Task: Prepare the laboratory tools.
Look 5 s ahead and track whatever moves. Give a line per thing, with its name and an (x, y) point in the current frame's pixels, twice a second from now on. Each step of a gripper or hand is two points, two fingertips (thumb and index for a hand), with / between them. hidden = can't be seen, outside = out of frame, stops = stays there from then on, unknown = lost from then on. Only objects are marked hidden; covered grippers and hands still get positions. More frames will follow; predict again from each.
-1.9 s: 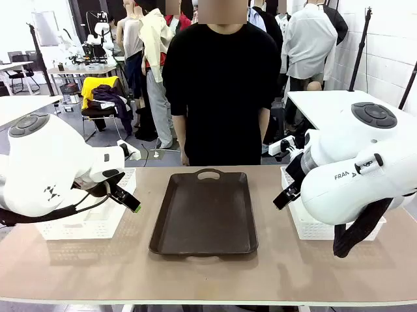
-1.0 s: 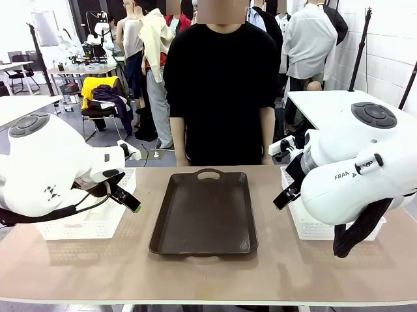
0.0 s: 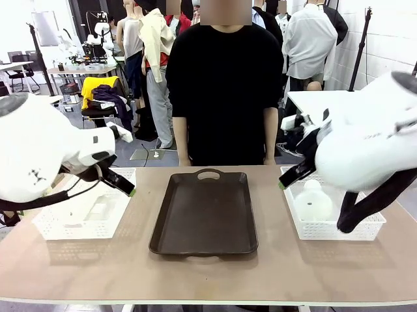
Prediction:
hand on the left: (190, 173)/(186, 180) (191, 173)/(187, 180) (191, 173)/(188, 181) (193, 173)/(189, 180) (199, 171)/(195, 178) (205, 169)/(201, 176) (210, 167)/(207, 174) (211, 166)/(208, 173) (205, 167)/(201, 174) (202, 168)/(198, 175) (201, 168)/(197, 175)
hand on the right: (265, 171)/(268, 178) (265, 172)/(269, 179) (266, 171)/(270, 178) (268, 171)/(272, 178) (280, 166)/(286, 174) (298, 154)/(306, 164) (310, 150)/(322, 162) (308, 151)/(319, 165) (300, 148)/(314, 162) (297, 146)/(311, 160) (295, 145)/(309, 159)
robot's left gripper: (133, 193)/(111, 181) (110, 164)/(95, 167) (76, 152)/(75, 169) (75, 165)/(71, 185) (76, 163)/(72, 182) (77, 164)/(73, 183) (60, 150)/(69, 177) stops
robot's right gripper: (307, 173)/(283, 185) (335, 160)/(319, 157) (344, 173)/(333, 160) (348, 179)/(338, 165) (348, 179)/(339, 165) (349, 179)/(340, 165) (357, 180)/(350, 163) (355, 180)/(349, 163) (355, 180)/(349, 163) (355, 180)/(349, 163) (355, 168)/(341, 153)

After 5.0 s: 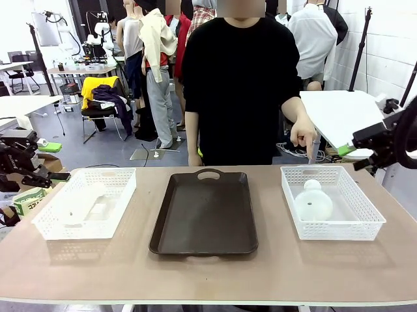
hand on the right: (295, 145)/(309, 159) (291, 145)/(305, 159) (293, 144)/(306, 158) (286, 150)/(297, 160) (275, 162)/(281, 167) (274, 164)/(278, 170) stops
robot's right gripper: (355, 168)/(341, 153) (350, 164)/(320, 157) (338, 178)/(308, 170) (336, 178)/(306, 171) (340, 182)/(310, 175) (331, 184)/(302, 179) (329, 188)/(301, 183) (325, 191)/(298, 185) (322, 195)/(300, 190) (319, 194)/(304, 191) (320, 194)/(305, 191)

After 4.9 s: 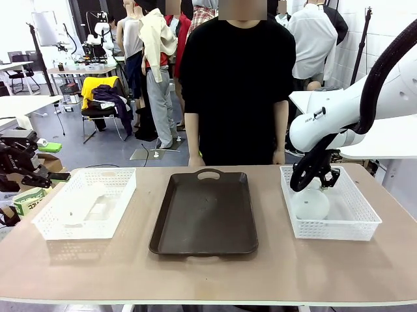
hand on the left: (203, 168)/(199, 175) (211, 165)/(207, 170) (215, 163)/(211, 168) (216, 164)/(211, 169) (222, 160)/(218, 165) (222, 139)/(217, 142) (215, 129)/(209, 127) (214, 144)/(201, 149) (214, 150)/(197, 162) stops
hand on the right: (273, 165)/(277, 172) (273, 166)/(277, 172) (273, 166)/(277, 172) (275, 166)/(279, 172) (277, 165)/(281, 172) (282, 164)/(286, 171) (285, 163)/(289, 170) (286, 163)/(290, 170) (287, 163)/(291, 170) (286, 163)/(290, 170) (283, 163)/(287, 170)

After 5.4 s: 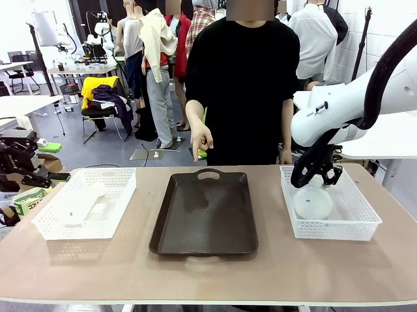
translucent conical flask with white cap: (313, 199) (310, 181) (307, 162) (283, 166) (254, 175) (236, 181) (234, 181) stops
hand on the left: (211, 147)/(196, 162) (211, 144)/(197, 160) (212, 142)/(197, 158) (212, 139)/(193, 147) (212, 136)/(187, 134) (212, 134)/(183, 127) (212, 135)/(183, 127) (212, 136)/(184, 127) (211, 138)/(182, 131) (209, 140)/(182, 133) (204, 136)/(187, 143)
robot's right gripper: (322, 192)/(307, 189) (330, 175)/(313, 172) (313, 145)/(297, 141) (279, 145)/(263, 143) (242, 158)/(227, 157) (226, 169)/(211, 170) stops

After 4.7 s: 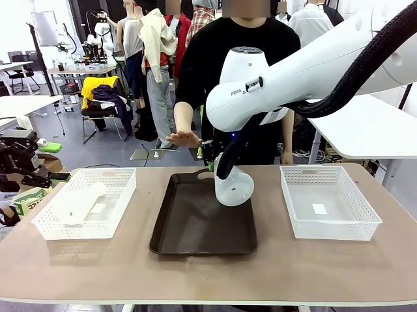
translucent conical flask with white cap: (233, 182) (233, 182) (233, 182) (230, 182) (226, 181) (222, 180) (218, 177) (212, 171) stops
hand on the left: (208, 141)/(182, 134) (201, 133)/(190, 148) (204, 130)/(192, 154) (207, 131)/(192, 153) (206, 133)/(194, 152) (206, 135)/(195, 151) (200, 144)/(192, 157) (192, 159)/(187, 167) (189, 169)/(186, 176) stops
hand on the right: (281, 165)/(285, 172) (281, 165)/(285, 172) (285, 164)/(289, 171) (286, 164)/(290, 171) (282, 164)/(286, 171) (278, 165)/(282, 171) (274, 165)/(278, 172) (270, 166)/(274, 172) (265, 167)/(269, 174) stops
robot's right gripper: (225, 168)/(210, 169) (225, 168)/(210, 169) (225, 168)/(210, 169) (225, 168)/(210, 169) (225, 168)/(210, 169) (223, 168)/(208, 169) (190, 157)/(178, 156) (186, 152)/(180, 150) (185, 149)/(184, 149) (184, 150)/(183, 150) (188, 149)/(191, 152)

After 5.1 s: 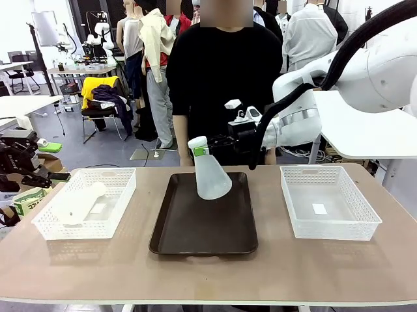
translucent conical flask with white cap: (209, 171) (205, 166) (202, 170) (199, 175) (197, 179) stops
robot's right gripper: (190, 148)/(193, 152) (190, 142)/(192, 148) (186, 148)/(187, 154) (186, 153)/(186, 159) (185, 156)/(185, 161) (188, 154)/(189, 163) (191, 153)/(190, 161) (192, 154)/(191, 163) (192, 154)/(191, 162) (195, 153)/(194, 162) (228, 139)/(224, 150)

